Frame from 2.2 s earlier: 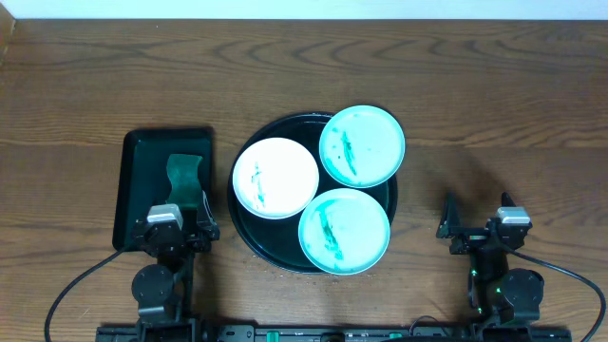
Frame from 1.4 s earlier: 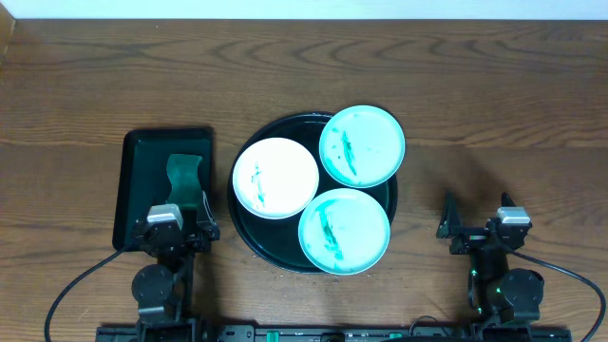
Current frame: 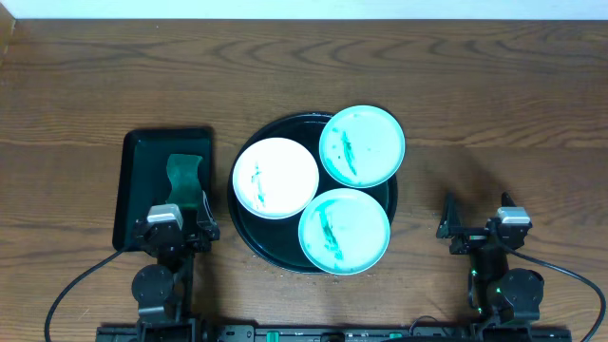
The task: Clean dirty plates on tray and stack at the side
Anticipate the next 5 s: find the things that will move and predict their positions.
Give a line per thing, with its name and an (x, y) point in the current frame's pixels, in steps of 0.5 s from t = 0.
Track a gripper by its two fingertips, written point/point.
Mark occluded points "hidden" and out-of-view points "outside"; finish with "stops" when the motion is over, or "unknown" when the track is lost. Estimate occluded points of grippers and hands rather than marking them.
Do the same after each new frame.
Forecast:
robot's left gripper: (157, 197)/(202, 193) (156, 197)/(202, 193) (158, 195)/(203, 192) (145, 174)/(194, 171) (144, 157)/(193, 153) (156, 155)/(201, 151) (146, 154)/(192, 145) (151, 161)/(195, 151) (151, 162)/(195, 152) (152, 163)/(195, 153) (165, 182)/(203, 175)
robot's right gripper: (449, 193)/(501, 194) (449, 193)/(501, 194) (447, 192)/(499, 190) (454, 168)/(513, 161) (433, 136)/(483, 129) (397, 134)/(434, 128) (334, 123)/(359, 121) (306, 165)/(322, 164) (308, 173)/(321, 171) (310, 172)/(317, 172) (310, 165)/(310, 165)

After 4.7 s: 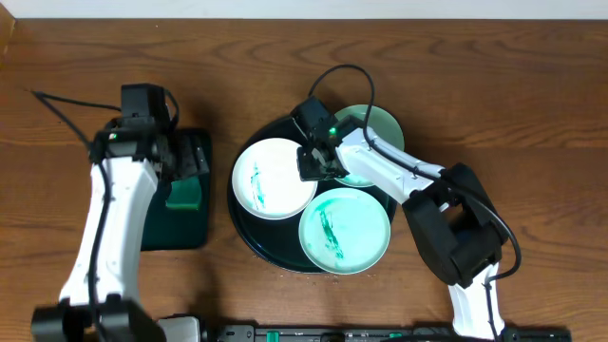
green sponge: (184, 181) (185, 182) (185, 182) (188, 183) (179, 172) (210, 168) (250, 186) (270, 187) (275, 185) stops
robot's left gripper: (155, 169)/(197, 160) (172, 184)/(203, 180) (173, 182)/(193, 179) (188, 181)/(191, 181) (174, 161)/(177, 160) (197, 159)/(199, 159) (250, 182)/(252, 182) (280, 183)/(282, 183) (252, 183)/(254, 183) (273, 179)/(275, 178) (252, 173)/(254, 173)

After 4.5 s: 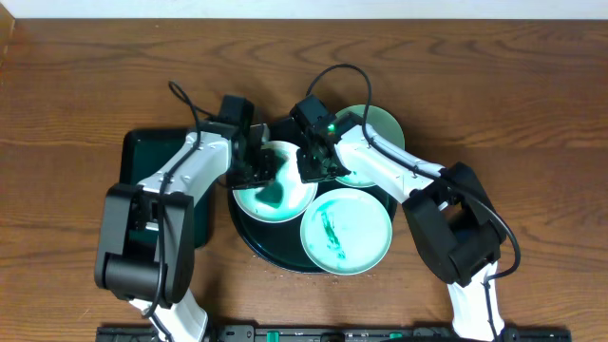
white plate: (275, 181) (275, 184) (275, 186) (275, 187) (275, 187) (274, 185) (278, 170) (291, 143) (304, 130) (326, 117) (374, 118)
green sponge: (271, 182) (274, 182) (278, 182) (267, 182) (229, 172) (184, 158) (154, 161) (154, 161) (155, 161) (160, 160) (169, 157)
robot's left gripper: (273, 179)/(275, 178) (252, 173)/(254, 173) (275, 193)/(277, 193) (262, 177)/(265, 177) (232, 163)/(235, 163) (165, 148)/(168, 147) (144, 154)/(147, 153) (144, 154)/(147, 153) (144, 154)/(147, 153) (145, 154)/(148, 153) (169, 148)/(171, 147)
robot's right gripper: (315, 173)/(315, 173) (315, 173)/(315, 173) (314, 173)/(314, 173) (314, 173)/(314, 173) (314, 173)/(314, 173) (311, 166)/(311, 166) (311, 143)/(311, 143) (309, 128)/(309, 128) (311, 127)/(311, 127) (320, 132)/(320, 132) (485, 108)/(485, 108)

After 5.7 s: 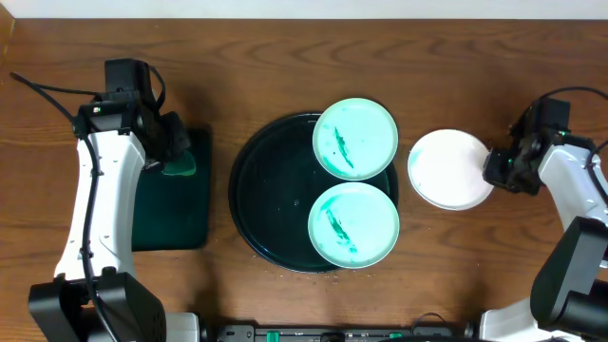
mint green plate: (353, 224) (353, 224) (352, 225) (341, 226) (321, 217) (300, 207) (284, 199) stops
green sponge: (179, 154) (179, 154) (179, 154) (182, 154) (198, 156) (213, 157) (233, 167) (260, 186) (284, 194) (261, 195) (269, 191)
robot's left gripper: (171, 146)/(173, 145) (171, 146)/(173, 145) (171, 146)/(173, 145) (171, 147)/(174, 146) (171, 148)/(174, 147) (208, 147)/(210, 147) (228, 159)/(231, 158) (258, 192)/(260, 191) (291, 191)/(293, 190) (259, 196)/(262, 195) (271, 203)/(273, 203)
robot's right gripper: (491, 177)/(498, 179) (448, 172)/(463, 176) (386, 204)/(401, 202) (380, 214)/(380, 214) (327, 188)/(327, 188) (324, 195)/(330, 195) (325, 196)/(325, 196) stops

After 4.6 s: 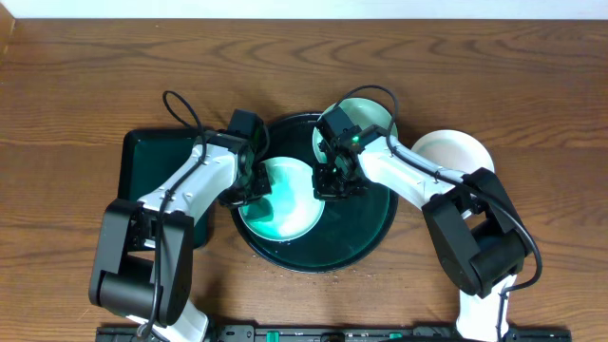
mint green plate: (281, 199) (281, 198) (281, 198) (283, 198) (284, 197) (283, 194) (283, 193) (283, 172) (283, 145) (288, 146) (348, 147)
green sponge: (257, 195) (272, 190) (279, 187) (265, 195) (281, 198) (250, 182) (196, 175) (171, 178) stops
robot's left gripper: (251, 198)/(253, 198) (280, 205)/(282, 205) (282, 179)/(284, 179) (251, 197)/(254, 197) (290, 200)/(292, 200) (251, 182)/(254, 182) (187, 168)/(189, 167) (158, 173)/(161, 171) stops
robot's right gripper: (322, 197)/(322, 197) (322, 196)/(322, 196) (323, 196)/(323, 196) (323, 195)/(323, 195) (324, 195)/(324, 195) (324, 195)/(324, 195) (324, 190)/(324, 190) (323, 156)/(323, 156) (314, 131)/(314, 131) (318, 145)/(318, 145) (382, 131)/(382, 131)

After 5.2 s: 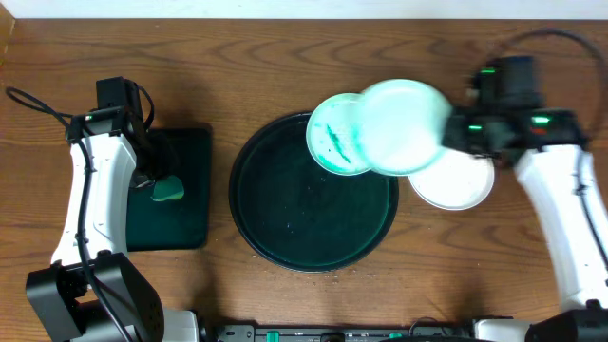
mint green plate: (401, 127) (453, 164) stops
mint green plate: (349, 134) (349, 134) (349, 134) (349, 134) (347, 135) (335, 144) (315, 163) (304, 186) (305, 186) (304, 184) (302, 181)
green sponge: (167, 179) (167, 177) (167, 177) (167, 177) (167, 177) (168, 177) (173, 175) (214, 168) (259, 179) (291, 187) (285, 184)
robot's left gripper: (158, 173)/(161, 171) (158, 170)/(160, 169) (158, 170)/(160, 168) (158, 169)/(160, 168) (158, 169)/(160, 168) (158, 169)/(160, 168) (163, 168)/(165, 167) (218, 151)/(220, 150) (277, 177)/(279, 177) (317, 200)/(319, 200) (271, 183)/(274, 183)
robot's right gripper: (453, 134)/(453, 134) (496, 180)/(496, 180) (471, 150)/(487, 157) (383, 103)/(404, 101) (378, 116)/(387, 114) (375, 131)/(375, 131) (350, 155)/(350, 155) (345, 182)/(345, 182) stops

